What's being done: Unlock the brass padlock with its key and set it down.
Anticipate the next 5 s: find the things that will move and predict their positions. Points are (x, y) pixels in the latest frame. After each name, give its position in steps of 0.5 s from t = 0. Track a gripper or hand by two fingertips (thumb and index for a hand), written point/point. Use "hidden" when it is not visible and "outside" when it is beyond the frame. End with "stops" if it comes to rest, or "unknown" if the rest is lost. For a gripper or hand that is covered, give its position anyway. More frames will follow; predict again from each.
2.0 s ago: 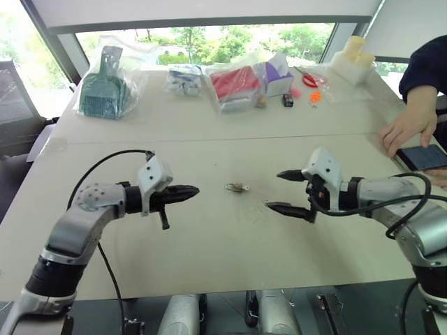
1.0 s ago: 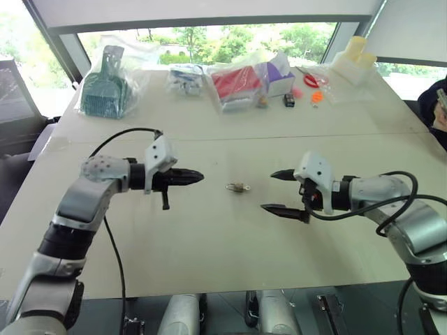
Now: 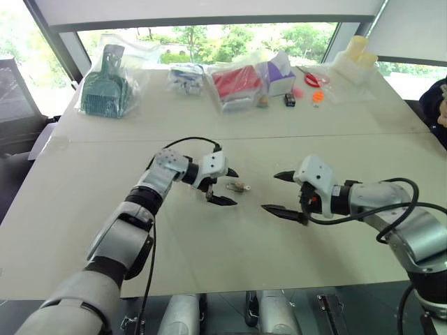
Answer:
brass padlock: (235, 187) (235, 188) (223, 173) (218, 167) (217, 168) (218, 169) (218, 169) (219, 167) (219, 167) (218, 165) (216, 161)
small silver key: (246, 188) (247, 189) (235, 173) (230, 168) (230, 169) (230, 169) (231, 170) (232, 169) (231, 168) (231, 167) (228, 160)
left gripper: (239, 176)/(237, 203) (240, 185)/(242, 193) (227, 170)/(228, 179) (222, 163)/(222, 174) (222, 164)/(223, 174) (222, 165)/(222, 176) (223, 165)/(223, 175) (224, 163)/(224, 174) (224, 162)/(223, 173) (224, 161)/(223, 171) (221, 156)/(221, 167)
right gripper: (273, 176)/(261, 205) (272, 176)/(261, 205) (252, 158)/(243, 191) (228, 153)/(226, 176) (224, 160)/(225, 173) (226, 159)/(227, 173) (228, 166)/(229, 170) (228, 167)/(229, 170) (227, 167)/(228, 170) (227, 165)/(228, 168) (225, 158)/(226, 165)
hand on the left: (446, 103)/(442, 105) (446, 102)/(440, 104) (443, 99)/(436, 99) (444, 101)/(437, 101) stops

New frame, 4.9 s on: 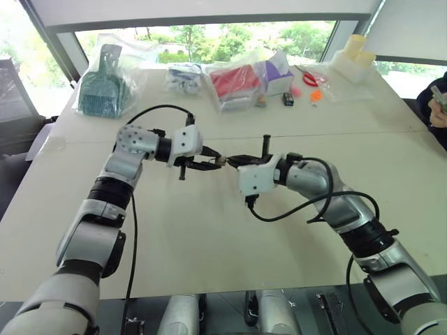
left gripper: (222, 156)/(221, 167) (217, 157)/(217, 168) (219, 159)/(220, 171) (222, 154)/(221, 175) (207, 144)/(209, 163) (206, 142)/(208, 163) (210, 143)/(211, 169) (214, 144)/(217, 174) (217, 150)/(220, 169) (215, 152)/(220, 165) (211, 154)/(215, 167)
right gripper: (226, 158)/(227, 161) (221, 154)/(223, 178) (216, 161)/(218, 168) (214, 163)/(216, 167) (215, 163)/(217, 167) (213, 162)/(215, 167) (211, 161)/(213, 166) (210, 161)/(212, 165) (213, 157)/(216, 162) (214, 152)/(218, 170) (223, 143)/(224, 170)

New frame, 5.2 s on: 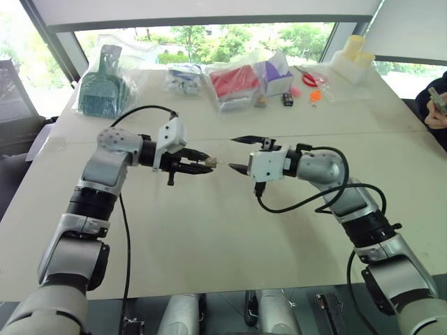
left gripper: (210, 157)/(213, 170) (212, 155)/(214, 167) (214, 156)/(215, 169) (217, 154)/(217, 165) (210, 149)/(213, 163) (211, 148)/(213, 167) (211, 145)/(213, 172) (205, 142)/(207, 166) (204, 155)/(204, 158) (201, 160)/(201, 163) (200, 158)/(200, 161)
right gripper: (230, 139)/(228, 164) (219, 157)/(219, 162) (219, 161)/(219, 164) (221, 158)/(221, 161) (217, 150)/(221, 173) (213, 151)/(216, 167) (210, 153)/(213, 161) stops

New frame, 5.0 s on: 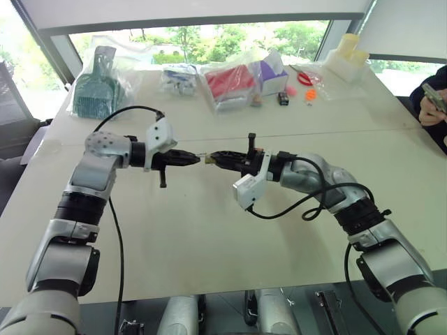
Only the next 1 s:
brass padlock: (205, 158) (219, 171) (223, 176)
left gripper: (200, 158)/(200, 161) (193, 157)/(193, 159) (195, 168)/(195, 170)
right gripper: (210, 155)/(212, 160) (221, 168)/(223, 173) (223, 157)/(228, 186)

